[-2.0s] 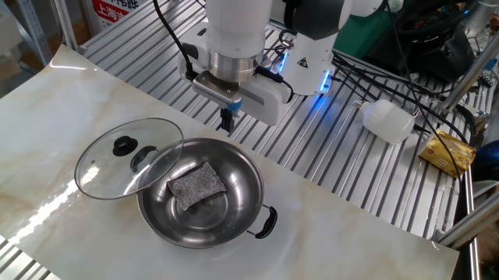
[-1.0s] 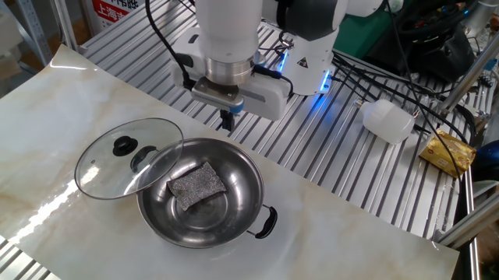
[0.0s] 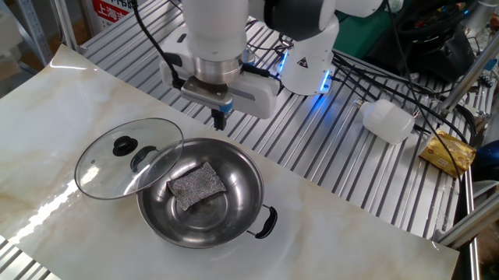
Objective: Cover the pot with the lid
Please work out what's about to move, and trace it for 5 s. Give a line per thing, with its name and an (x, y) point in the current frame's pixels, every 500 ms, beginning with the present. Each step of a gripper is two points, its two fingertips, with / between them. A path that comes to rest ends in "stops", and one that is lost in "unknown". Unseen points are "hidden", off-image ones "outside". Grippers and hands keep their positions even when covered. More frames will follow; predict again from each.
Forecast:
gripper: (221, 127)/(221, 127) (219, 127)/(219, 127) (198, 126)/(198, 126) (180, 123)/(180, 123) (174, 136)/(174, 136) (177, 141)/(177, 141) (181, 129)/(181, 129) (182, 117)/(182, 117) (181, 119)/(181, 119) stops

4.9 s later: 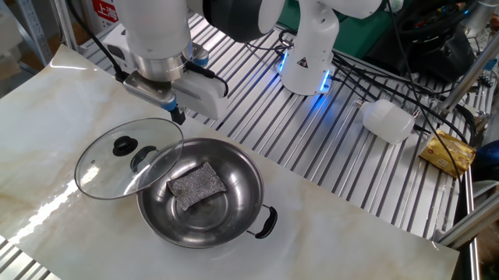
gripper: (179, 121)/(179, 121) (179, 121)/(179, 121) (179, 121)/(179, 121) (179, 120)/(179, 120) (178, 120)/(178, 120) (163, 120)/(163, 120) (148, 117)/(148, 117) (136, 116)/(136, 116) (124, 118)/(124, 118) (123, 126)/(123, 126) (122, 129)/(122, 129)

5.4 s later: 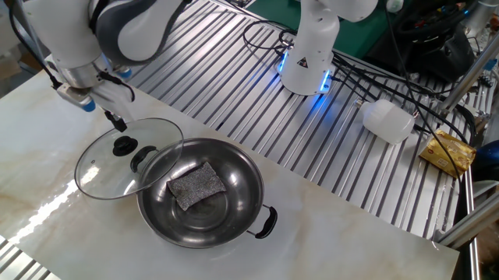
gripper: (123, 130)/(123, 130) (124, 130)/(124, 130) (125, 130)/(125, 130) (117, 128)/(117, 128) (117, 130)/(117, 130) (118, 134)/(118, 134) (118, 134)/(118, 134) (118, 134)/(118, 134) (118, 134)/(118, 134) (107, 133)/(131, 143) (110, 137)/(134, 146)

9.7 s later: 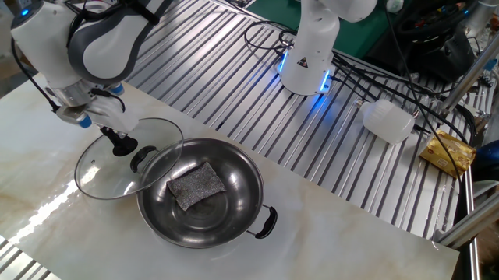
glass lid with black knob: (129, 159) (133, 157) (136, 156) (148, 158) (161, 160) (168, 166) (168, 166) (168, 165) (170, 165) (175, 166) (195, 176)
gripper: (115, 143)/(138, 151) (124, 143)/(134, 146) (128, 141)/(137, 145) (138, 141)/(148, 146) (156, 144)/(167, 152) (164, 149)/(174, 157) (163, 149)/(174, 157) (162, 148)/(173, 157) (162, 148)/(174, 156) (166, 150)/(178, 157) (187, 157)/(199, 165)

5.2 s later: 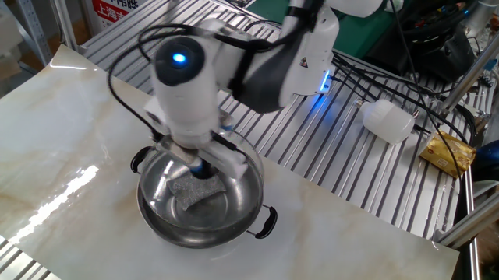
glass lid with black knob: (203, 180) (218, 189) (212, 189) (207, 190) (204, 191) stops
gripper: (197, 161)/(209, 169) (214, 170)/(226, 179) (207, 169)/(219, 178) (203, 173)/(215, 182) (199, 172)/(211, 181) stops

